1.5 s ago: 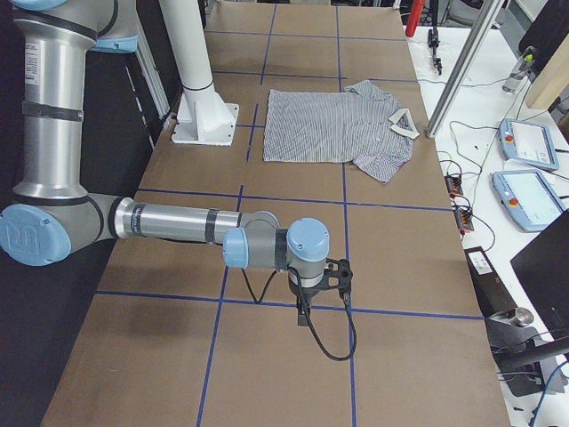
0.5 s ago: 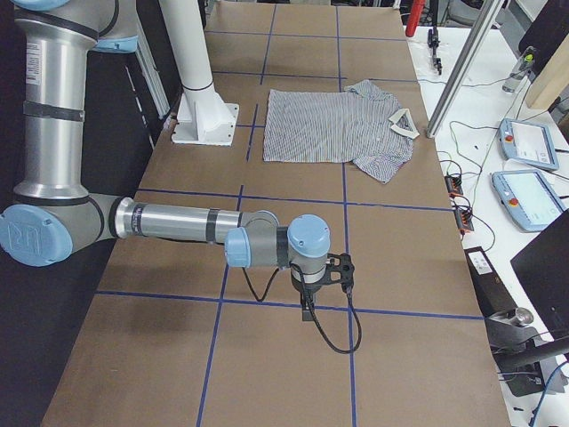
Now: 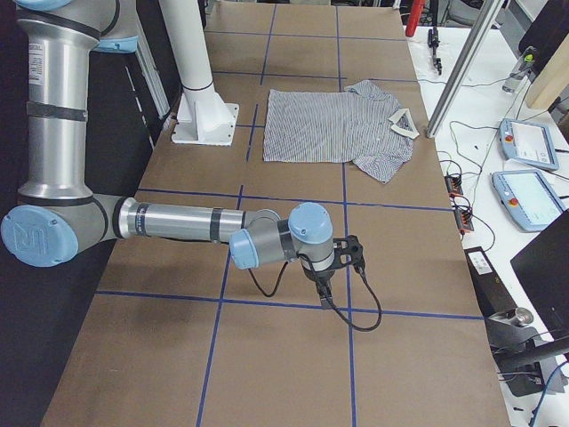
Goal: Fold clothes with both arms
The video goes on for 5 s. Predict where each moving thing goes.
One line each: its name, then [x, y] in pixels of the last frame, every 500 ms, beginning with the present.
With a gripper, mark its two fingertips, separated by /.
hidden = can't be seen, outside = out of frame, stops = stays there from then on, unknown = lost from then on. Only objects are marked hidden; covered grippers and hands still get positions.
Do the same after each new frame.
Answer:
robot's left gripper: outside outside outside/[358, 7] [365, 2]/[358, 11] stops
robot's right gripper: [325, 271]/[333, 301] [340, 264]/[351, 293] [363, 225]/[376, 251] [378, 172]/[386, 194] [383, 164]/[387, 181] [383, 165]/[385, 176] [385, 175]/[386, 186] [385, 177]/[387, 186] [386, 177]/[387, 184] [386, 181]/[386, 181] [386, 167]/[386, 167]

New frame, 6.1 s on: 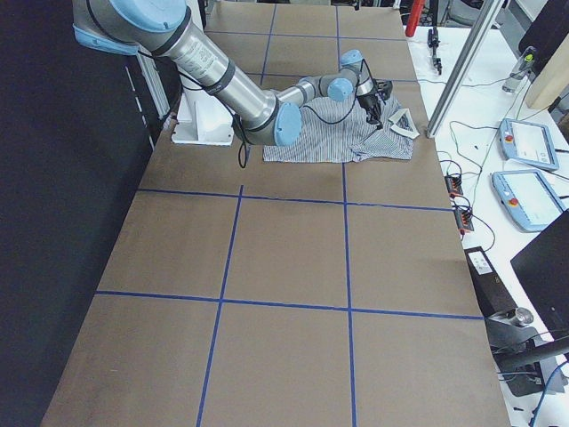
robot's left gripper: [365, 4]/[357, 13] [365, 5]/[357, 13] [366, 12]/[357, 20] [361, 37]/[354, 43] [363, 63]/[361, 69] [366, 77]/[366, 83] [369, 78]/[370, 83] [369, 78]/[369, 83] [368, 79]/[368, 84] stops
robot's right gripper: [380, 129]/[380, 129] [377, 126]/[376, 128] [386, 117]/[387, 128] [392, 128]/[397, 144] [389, 139]/[395, 157] [388, 143]/[394, 161] stops

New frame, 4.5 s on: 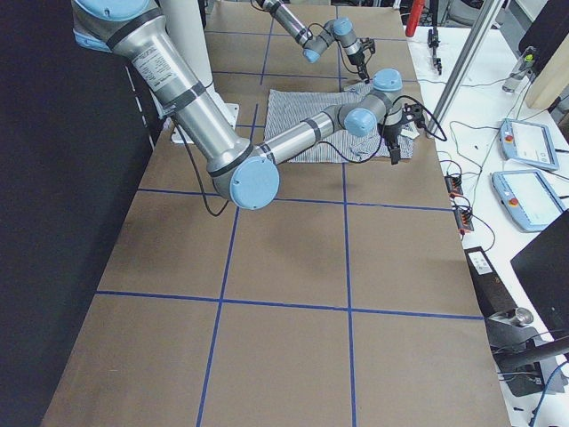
robot's left gripper: [367, 81]/[367, 85] [368, 83]/[368, 83] [373, 83]/[373, 83] [375, 100]/[375, 100] [374, 102]/[374, 105] [360, 90]/[360, 99] [333, 76]/[331, 83] [303, 74]/[299, 81] [288, 79]/[284, 87] [278, 87]/[277, 92] [275, 90]/[274, 94]
robot's right gripper: [388, 146]/[394, 164] [388, 146]/[394, 163] [387, 146]/[393, 163] [386, 146]/[392, 164] [385, 145]/[391, 163] [367, 135]/[369, 153] [320, 127]/[317, 145] [288, 126]/[284, 143] [283, 130]/[277, 147] stops

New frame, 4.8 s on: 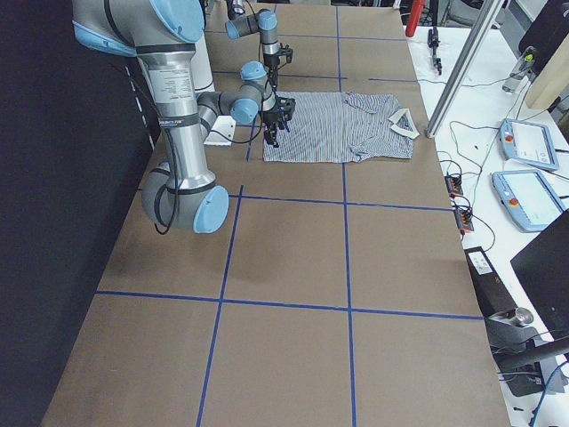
striped polo shirt: [337, 126] [337, 126] [337, 126] [337, 126] [337, 126] [337, 126] [337, 126] [337, 126] [337, 126] [334, 125] [321, 121]
robot's left gripper: [276, 90]/[275, 93] [274, 91]/[273, 95] [273, 92]/[272, 95] [273, 94]/[273, 95] [272, 94]/[272, 94] [272, 95]/[272, 96] [272, 96]/[272, 96] [272, 96]/[272, 96] [272, 96]/[272, 96] [272, 95]/[272, 95] [265, 80]/[265, 80]
robot's right gripper: [282, 131]/[277, 147] [282, 131]/[277, 147] [283, 131]/[277, 147] [283, 131]/[277, 147] [278, 136]/[273, 151] [270, 150]/[266, 160] [266, 155]/[263, 163] [266, 157]/[264, 163] [266, 158]/[265, 161] [267, 157]/[267, 157] [263, 134]/[263, 134]

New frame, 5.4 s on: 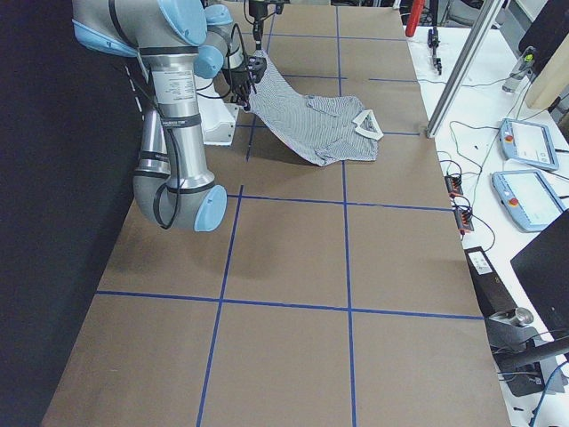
striped polo shirt: [311, 118] [316, 124] [322, 127] [328, 129] stops
robot's left gripper: [259, 54]/[259, 54] [277, 56]/[277, 56] [307, 61]/[307, 61] [326, 69]/[326, 70] [344, 81]/[344, 81] [349, 86]/[349, 87] [350, 82]/[349, 90] [340, 71]/[337, 81] [311, 84]/[310, 91] [303, 94]/[303, 98] [299, 98]/[299, 101]
robot's right gripper: [249, 111]/[249, 111] [262, 108]/[262, 108] [309, 115]/[308, 115] [344, 136]/[344, 136] [361, 153]/[361, 153] [364, 159]/[364, 159] [366, 156]/[366, 163] [367, 158]/[371, 175] stops

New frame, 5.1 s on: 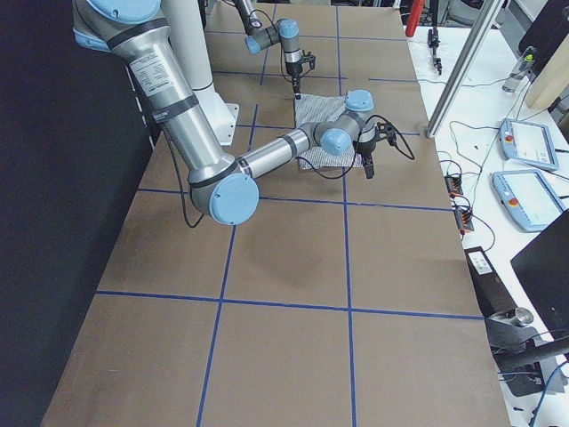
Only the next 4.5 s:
striped polo shirt: [332, 131] [332, 130] [335, 127] [343, 120] [350, 113] [356, 109] stops
robot's left gripper: [299, 98]/[299, 101] [299, 99]/[299, 99] [315, 89]/[315, 89] [347, 78]/[347, 78] [376, 79]/[376, 79] [381, 71]/[380, 77] [382, 62]/[379, 75] stops
robot's right gripper: [365, 160]/[369, 178] [365, 160]/[369, 178] [364, 161]/[369, 178] [364, 161]/[369, 179] [364, 162]/[369, 180] [363, 158]/[365, 176] [370, 138]/[367, 151] [369, 129]/[364, 139] [366, 129]/[362, 138] [364, 133]/[362, 136]

